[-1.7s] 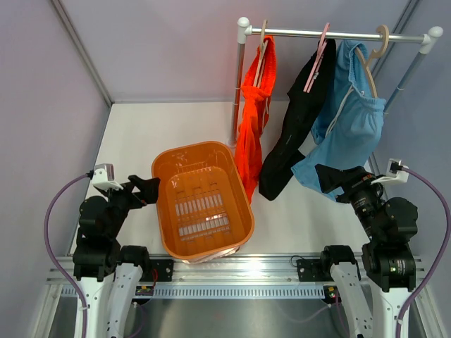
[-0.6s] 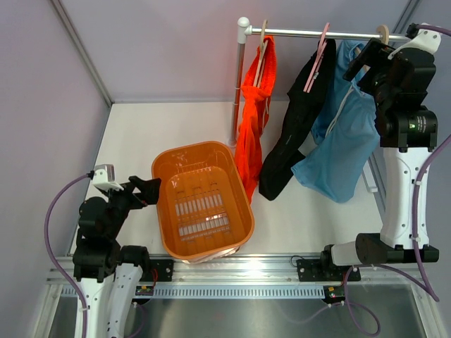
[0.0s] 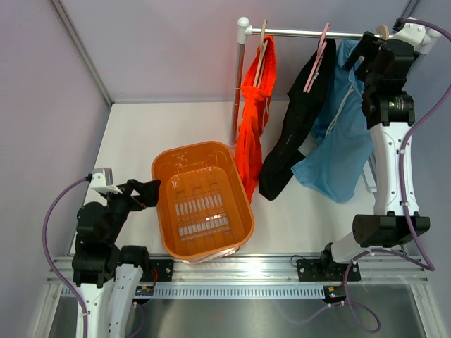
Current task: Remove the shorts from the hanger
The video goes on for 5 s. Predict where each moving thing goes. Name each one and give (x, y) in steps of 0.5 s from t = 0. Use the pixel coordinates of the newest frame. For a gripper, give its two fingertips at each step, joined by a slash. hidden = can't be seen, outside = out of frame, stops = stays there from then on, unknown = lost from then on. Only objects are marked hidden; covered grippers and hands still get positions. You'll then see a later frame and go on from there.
light blue shorts: (342, 128) (339, 125) (337, 124) (338, 124) (338, 125) (338, 125) (339, 125) (333, 156) (319, 206) (306, 225) (305, 218)
beige hanger: (368, 70) (369, 73) (370, 74) (372, 74) (373, 73) (373, 73) (380, 77) (368, 115) (340, 173) (321, 197) (317, 187)
robot's left gripper: (135, 182)/(158, 179) (135, 181)/(158, 179) (136, 181)/(159, 179) (136, 181)/(159, 180) (136, 181)/(159, 180) (136, 181)/(159, 180) (137, 181)/(159, 180) (137, 181)/(160, 180) (149, 179)/(170, 182) (160, 164)/(178, 173) (207, 166)/(226, 178)
robot's right gripper: (356, 56)/(384, 67) (352, 63)/(373, 71) (355, 68)/(367, 73) (359, 64)/(372, 69) (360, 63)/(373, 68) (363, 66)/(368, 68) (369, 66)/(369, 66) (374, 96)/(374, 96) (330, 180)/(330, 180) (314, 193)/(314, 193) (311, 178)/(311, 178)

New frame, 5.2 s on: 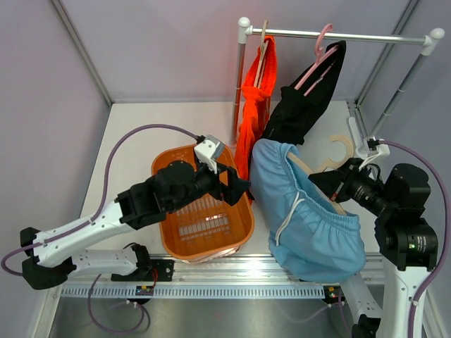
light blue shorts: (304, 215) (304, 206) (278, 207) (275, 207) (276, 210) (277, 214) (283, 217) (289, 224) (291, 238) (271, 265) (225, 173)
beige hanger: (316, 183) (306, 161) (271, 163) (265, 167) (266, 174) (269, 180) (275, 182) (281, 175) (283, 160) (284, 157) (321, 162)
robot's left gripper: (227, 167)/(249, 182) (228, 158)/(254, 172) (208, 155)/(235, 165) (218, 157)/(244, 167) (228, 160)/(249, 168) (234, 150)/(234, 150) (235, 143)/(235, 143) (246, 168)/(246, 168) (283, 239)/(283, 239) (284, 255)/(285, 256) (163, 92)/(164, 93)
robot's right gripper: (312, 175)/(312, 175) (296, 159)/(296, 159) (264, 163)/(264, 163) (260, 166)/(260, 166) (258, 172)/(258, 172) (261, 180)/(261, 180) (273, 177)/(273, 177) (285, 168)/(286, 168) (283, 145)/(283, 145) (283, 131)/(283, 131) (323, 139)/(323, 139)

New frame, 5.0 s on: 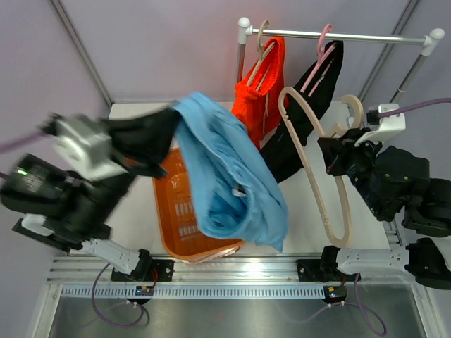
light blue shorts: (230, 173) (154, 165) (190, 182) (190, 193) (196, 199) (200, 203) (204, 206) stops
beige hanger: (321, 162) (324, 168) (319, 171) (319, 165) (338, 157) (357, 151) (366, 144) (365, 119) (364, 93) (361, 83) (365, 84)
robot's left gripper: (181, 104)/(182, 105) (126, 101)/(126, 101) (195, 124)/(196, 124) (182, 130)/(183, 130) (194, 169)/(200, 171) (187, 172)/(212, 179) (188, 174)/(212, 182) (185, 182)/(208, 191) (174, 193)/(196, 203) (171, 196)/(191, 208) (172, 197)/(192, 210)
robot's right gripper: (321, 138)/(321, 138) (324, 145)/(325, 145) (318, 146)/(318, 146) (319, 139)/(319, 139) (349, 127)/(349, 127) (409, 129)/(409, 129) (363, 122)/(363, 122) (365, 101)/(365, 101) (368, 73)/(368, 73) (365, 62)/(365, 62) (362, 63)/(362, 63)

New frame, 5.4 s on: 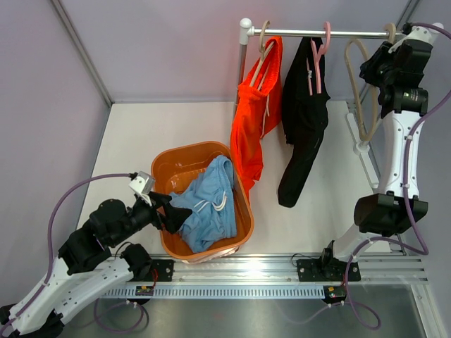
black shorts: (303, 119) (303, 119) (303, 119) (303, 119) (303, 119) (303, 119) (303, 122) (306, 142) (310, 162) (302, 196) (292, 219)
pink hanger: (316, 71) (316, 71) (316, 71) (316, 71) (316, 71) (316, 71) (317, 75) (324, 94) (331, 114) (311, 152) (290, 178)
robot's left gripper: (172, 197)/(192, 210) (174, 197)/(193, 210) (174, 197)/(193, 210) (174, 198)/(194, 211) (174, 198)/(193, 211) (174, 198)/(193, 212) (174, 199)/(193, 212) (174, 199)/(193, 212) (175, 198)/(194, 211) (213, 183)/(234, 201) (240, 153)/(269, 167)
robot's right gripper: (363, 66)/(371, 69) (380, 63)/(397, 72) (329, 62)/(347, 68) (313, 65)/(330, 69) (310, 63)/(323, 65) (312, 58)/(320, 60) (315, 58)/(316, 58) (322, 55)/(322, 55) (331, 96)/(331, 96) (300, 160)/(301, 160) (285, 166)/(285, 166)

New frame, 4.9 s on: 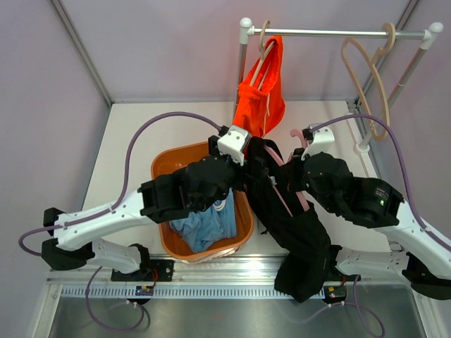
black shorts: (292, 220) (298, 218) (304, 218) (309, 213) (311, 214) (307, 225) (293, 251) (244, 196) (194, 181) (198, 194) (203, 204)
pink hanger: (289, 179) (299, 178) (310, 179) (318, 178) (321, 177) (316, 170) (317, 157) (317, 161) (310, 165) (309, 167) (316, 167)
robot's left gripper: (238, 155)/(267, 169) (251, 146)/(281, 158) (269, 140)/(284, 146) (271, 127)/(271, 127) (273, 129)/(273, 130) (280, 166)/(280, 166) (306, 228)/(306, 228) (230, 125)/(231, 125) (150, 97)/(150, 97) (175, 120)/(175, 120) (182, 185)/(207, 191)
robot's right gripper: (283, 167)/(284, 167) (295, 162)/(295, 162) (305, 165)/(306, 165) (313, 167)/(313, 167) (316, 167)/(317, 167) (317, 157)/(317, 157) (317, 133)/(317, 133) (319, 137)/(320, 137) (310, 140)/(311, 140) (310, 142)/(310, 142) (319, 143)/(319, 143)

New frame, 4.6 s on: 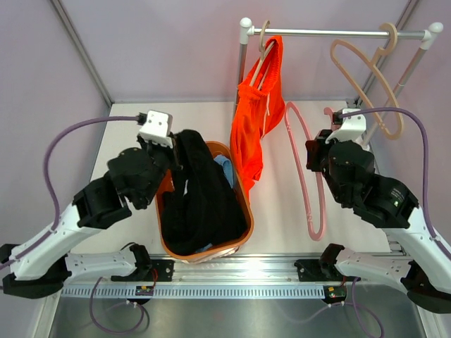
pink hanger: (309, 168) (318, 167) (329, 129) (320, 87) (325, 80) (330, 78) (337, 70) (342, 84) (342, 81) stops
robot's left gripper: (179, 135)/(180, 136) (181, 187)/(206, 193) (164, 187)/(188, 192) (163, 197)/(184, 204) (164, 199)/(184, 208) stops
robot's right gripper: (311, 142)/(311, 142) (319, 143)/(320, 143) (332, 105)/(332, 105) (322, 60)/(323, 60) (323, 56)/(324, 56) (333, 55)/(334, 55) (331, 63)/(339, 64) (349, 54)/(367, 60) (332, 44)/(352, 50) (261, 56)/(281, 58) (256, 57)/(277, 59)

